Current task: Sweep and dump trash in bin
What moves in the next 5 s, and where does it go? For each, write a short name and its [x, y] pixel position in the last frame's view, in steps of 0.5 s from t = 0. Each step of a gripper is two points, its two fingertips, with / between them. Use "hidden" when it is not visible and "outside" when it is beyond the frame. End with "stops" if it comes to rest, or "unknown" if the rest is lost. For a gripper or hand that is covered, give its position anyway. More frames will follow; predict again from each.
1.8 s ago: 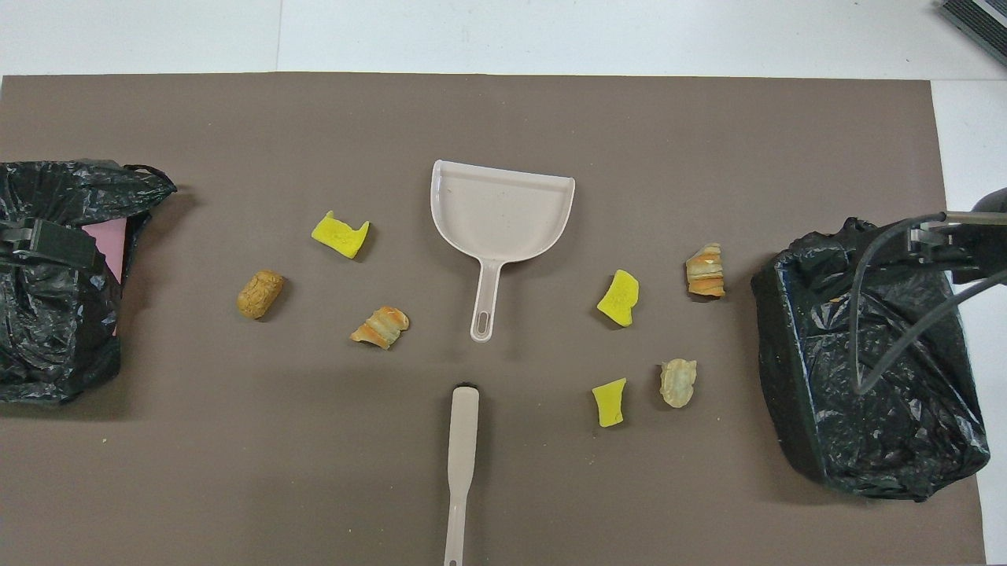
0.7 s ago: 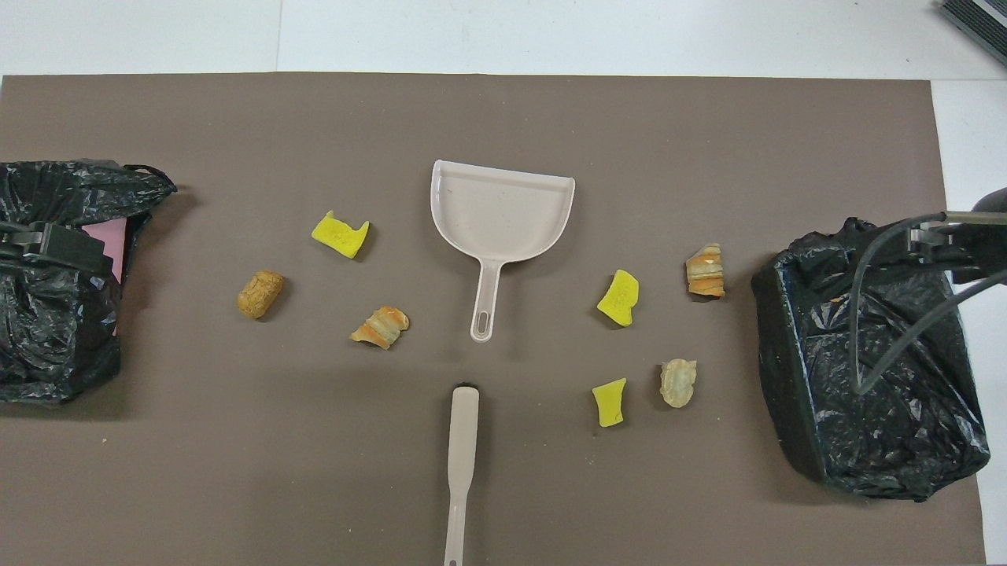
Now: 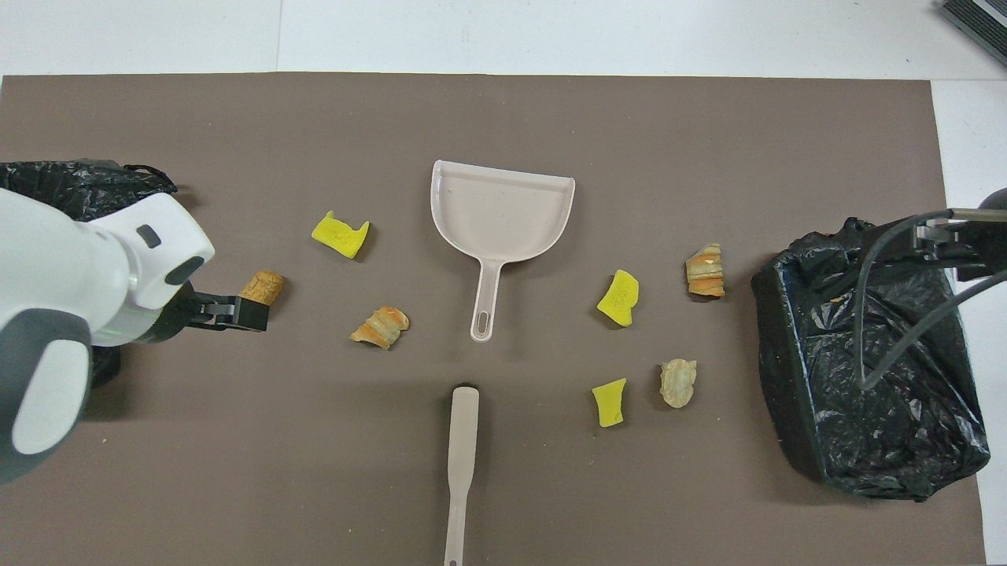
beige dustpan: [500, 226] [500, 226] [500, 226] [500, 226] [500, 226] [500, 226] [494, 222] [501, 206] [506, 209] [521, 280] [524, 292]
beige hand brush: [459, 476] [459, 476] [459, 476] [459, 476] [459, 476] [450, 473] [419, 454] [372, 419] [291, 357] [200, 320] [246, 333]
brown nugget: [260, 292] [260, 292] [260, 292] [260, 292] [260, 292] [260, 292] [260, 292] [260, 292] [259, 292] [256, 292] [280, 290]
robot's left gripper: [252, 318]/[176, 314] [375, 376]/[307, 370] [464, 453]/[402, 444] [487, 513]/[428, 502] [474, 512]/[437, 505] [462, 505]/[446, 502] [432, 483]/[415, 481] [365, 430]/[348, 430] [284, 361]/[268, 363] [215, 344]/[199, 348] [254, 358]/[238, 361]
robot's right gripper: [957, 270]/[864, 261] [901, 232]/[814, 228] [729, 218]/[657, 216] [582, 252]/[518, 246] [533, 270]/[475, 266] [516, 279]/[468, 277] [498, 279]/[478, 278] [537, 251]/[515, 253] [568, 273]/[551, 286] [585, 293]/[574, 309] [590, 285]/[586, 304]

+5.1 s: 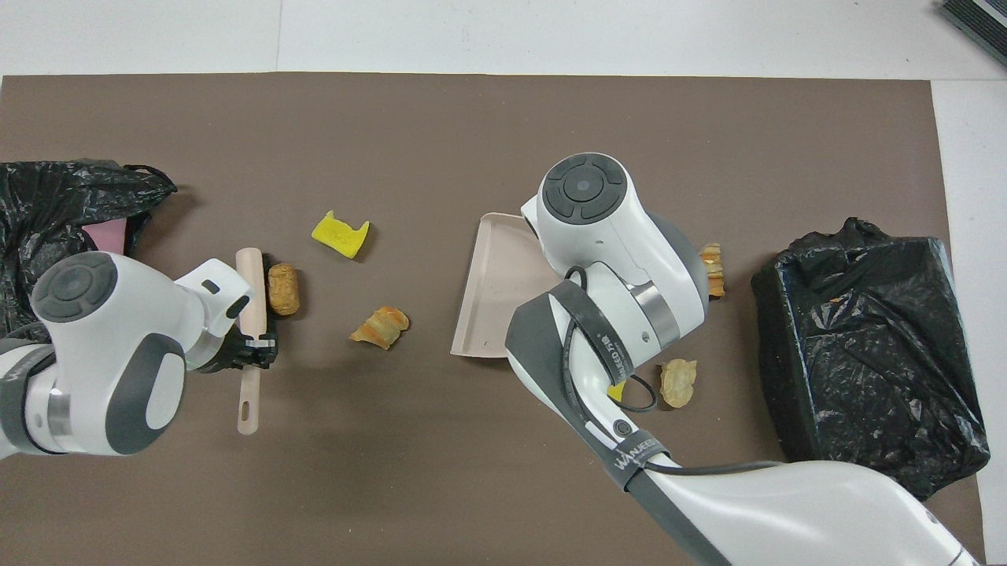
beige dustpan: [524, 294] [518, 300] [516, 300] [520, 304] [518, 309] [518, 311] [518, 312] [518, 313] [518, 313] [526, 306] [607, 275]
beige hand brush: [252, 335] [339, 344] [360, 347] [435, 346] [359, 290] [291, 278] [331, 294] [415, 327] [429, 329] [386, 320] [409, 377]
notched yellow sponge piece: [340, 236] [340, 236] [344, 237] [345, 237] [345, 237] [345, 237] [385, 241] [457, 254] [494, 265] [507, 256] [581, 223]
brown nugget: [283, 289] [366, 292] [390, 292] [470, 300] [510, 317] [520, 322] [523, 324] [524, 325] [530, 327] [541, 319] [623, 292]
orange and cream pastry scrap: [381, 327] [389, 327] [410, 329] [458, 333] [455, 319] [450, 320] [450, 322] [458, 330] [493, 341] [510, 336] [590, 310]
robot's left gripper: [266, 359]/[250, 361] [355, 367]/[340, 369] [417, 372]/[403, 374] [466, 360]/[450, 361] [377, 309]/[362, 312] [289, 301]/[274, 304] [352, 321]/[338, 321] [443, 365]/[428, 362] [444, 361]/[430, 357] [387, 337]/[372, 337] [420, 395]/[404, 397]
robot's right gripper: [590, 285]/[587, 304] [583, 291]/[581, 310] [585, 297]/[583, 316] [587, 298]/[585, 317] [586, 299]/[584, 319] [584, 301]/[583, 321] [585, 303]/[584, 322] [585, 303]/[584, 322] [585, 303]/[584, 322] [588, 299]/[587, 319] [677, 256]/[678, 278]

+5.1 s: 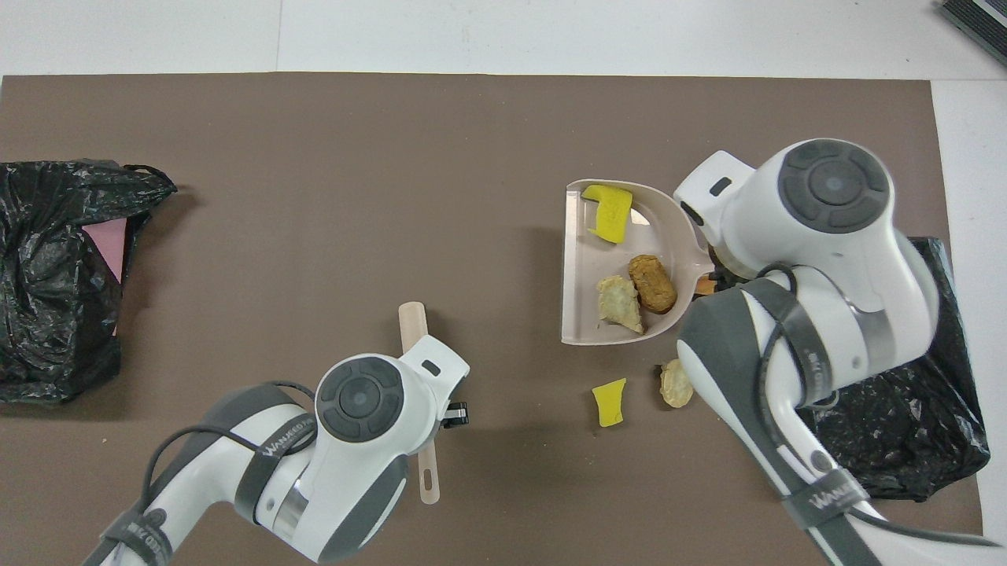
beige dustpan: [636, 264] [779, 275] [888, 315] [933, 357] [918, 367] [937, 373] [954, 379] [964, 386] [984, 369] [982, 341] [789, 217]
beige hand brush: [422, 398] [450, 460] stops
notched yellow sponge piece: [607, 212] [747, 218] [855, 257] [892, 305] [879, 314] [904, 327] [903, 336] [874, 352] [894, 351] [892, 351] hidden
brown nugget: [651, 283] [799, 294] [910, 332] [969, 364] [878, 365] [828, 317] [820, 314] stops
orange and cream pastry scrap: [618, 302] [766, 317] [880, 356] [939, 393] [886, 405] [837, 385] [828, 380] stops
robot's left gripper: [434, 418]/[418, 421] [465, 482]/[449, 485] [459, 426]/[407, 436] [400, 318]/[342, 326] [322, 254]/[262, 257] [217, 228]/[150, 233] [169, 238]/[91, 235] [117, 248]/[31, 244] [123, 266]/[39, 263] [125, 275]/[41, 271] [126, 274]/[42, 270]
robot's right gripper: [714, 252]/[713, 274] [887, 262]/[889, 286] outside outside outside outside outside outside outside outside/[995, 316] [815, 255]/[788, 266]

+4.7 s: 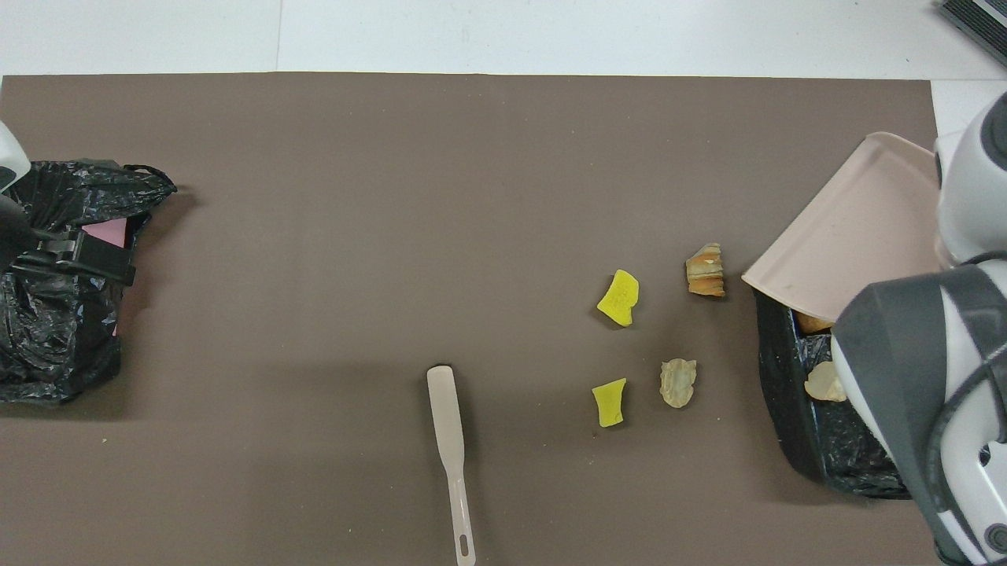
beige dustpan: [867, 244] [737, 199] [589, 191] [490, 228] [443, 245] [443, 245] [449, 245] stops
robot's left gripper: [125, 275]/[42, 271] [128, 275]/[45, 271] [129, 278]/[46, 274] [129, 280]/[46, 276] [130, 279]/[48, 275] [132, 274]/[50, 270] [142, 268]/[61, 264] [167, 252]/[91, 249] [246, 241]/[175, 236] [356, 256]/[288, 250] [447, 269]/[384, 266]
robot's right gripper: [944, 279]/[920, 298] [721, 241]/[696, 248] [553, 254]/[532, 253] [463, 289]/[442, 287] [455, 299]/[435, 300] [463, 294]/[444, 297] [476, 294]/[437, 293] [477, 298]/[416, 297] [478, 390]/[411, 395] [503, 482]/[440, 492] [500, 515]/[440, 529]

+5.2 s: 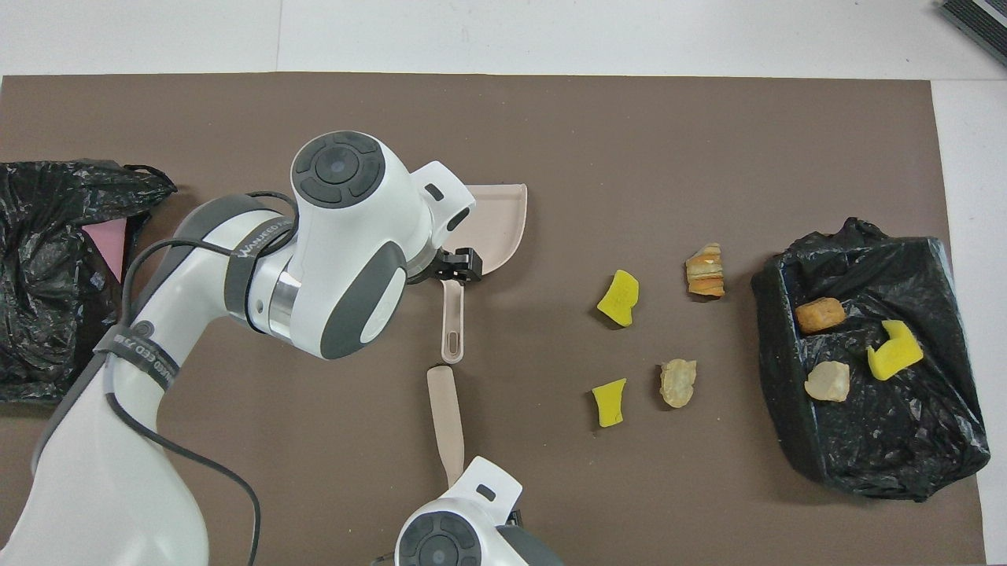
beige dustpan: [455, 245] [455, 245] [454, 243] [415, 201] [368, 178] [352, 211] [383, 288] [428, 350] [445, 367] [436, 352] [434, 342]
beige hand brush: [452, 462] [452, 462] [454, 459] [499, 447] [577, 428] [691, 398] [672, 392] [619, 379] [579, 366] [591, 361] hidden
yellow sponge piece: [618, 297] [618, 297] [618, 297] [618, 297] [618, 297] [618, 297] [618, 297] [600, 291] [560, 284] stops
robot's left gripper: [464, 279]/[402, 277] [480, 309]/[428, 309] [458, 306]/[439, 306] [395, 264]/[374, 262] [302, 251]/[284, 241] [267, 263]/[258, 246] [292, 312]/[289, 292] [343, 381]/[340, 361] [367, 397]/[363, 377] [360, 392]/[353, 373] [357, 384]/[349, 366]
robot's right gripper: [498, 521]/[439, 534] [474, 525]/[457, 529] [472, 523]/[454, 526] [539, 520]/[520, 521] [645, 472]/[625, 470] [717, 445]/[698, 441] [678, 457]/[660, 454] [613, 432]/[597, 428] [573, 430]/[557, 426] [583, 428]/[565, 425] [632, 456]/[614, 452]

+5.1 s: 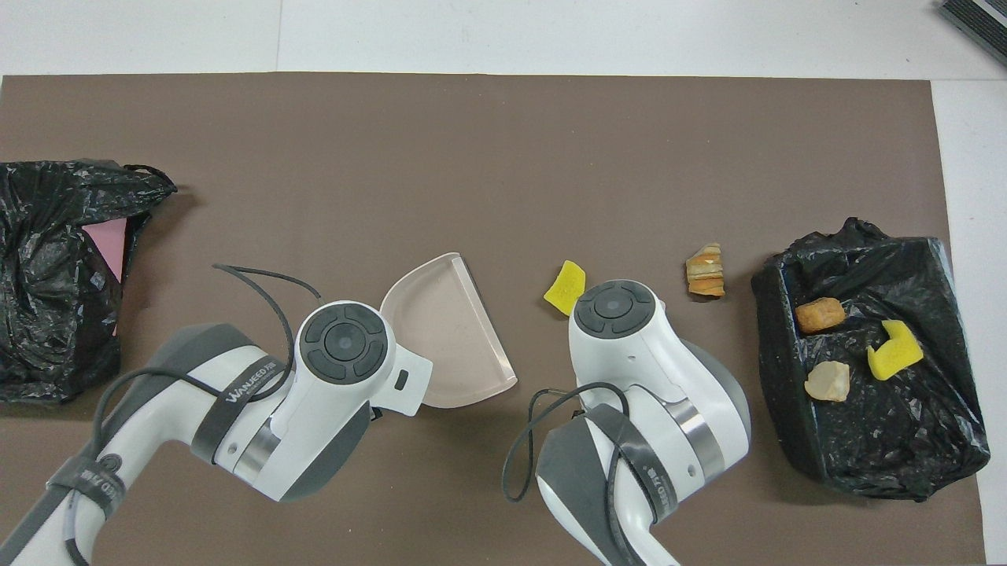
beige dustpan: [434, 341] [437, 340] [461, 354] [466, 364] [468, 362] [466, 349] [464, 346] [460, 346] [462, 345] [464, 339] [462, 327]
beige hand brush: hidden [644, 435] [603, 430] [563, 423] [548, 384] [578, 323] [613, 311] [616, 311] hidden hidden [585, 338]
yellow sponge piece: [565, 288] [565, 288] [564, 288] [560, 290] [559, 291] [559, 291] [559, 291] [559, 291] [523, 339] [503, 364] [509, 353]
small yellow sponge wedge: hidden hidden [570, 389] [530, 380] [502, 366] [492, 355] [477, 360] [470, 364] [468, 373] [465, 374] [464, 362]
pale pastry scrap: hidden [615, 369] [588, 363] [549, 354] [522, 345] [511, 337] [499, 334] [490, 334] [479, 343] [477, 344] [485, 332]
robot's left gripper: [357, 384]/[349, 366] [361, 380]/[354, 362] [387, 394]/[382, 375] [386, 395]/[383, 375] [379, 378]/[376, 358] [380, 373]/[377, 353] [378, 370]/[375, 351] [374, 384]/[368, 365] [381, 381]/[376, 362] [385, 372]/[379, 354] [386, 356]/[379, 338]
robot's right gripper: [636, 461]/[618, 456] [636, 506]/[618, 500] [590, 486]/[573, 482] [548, 488]/[530, 486] [536, 473]/[518, 472] [611, 361]/[593, 364] [659, 357]/[642, 361] [631, 374]/[615, 379] [585, 423]/[570, 430] [585, 425]/[569, 432] [664, 395]/[645, 400]

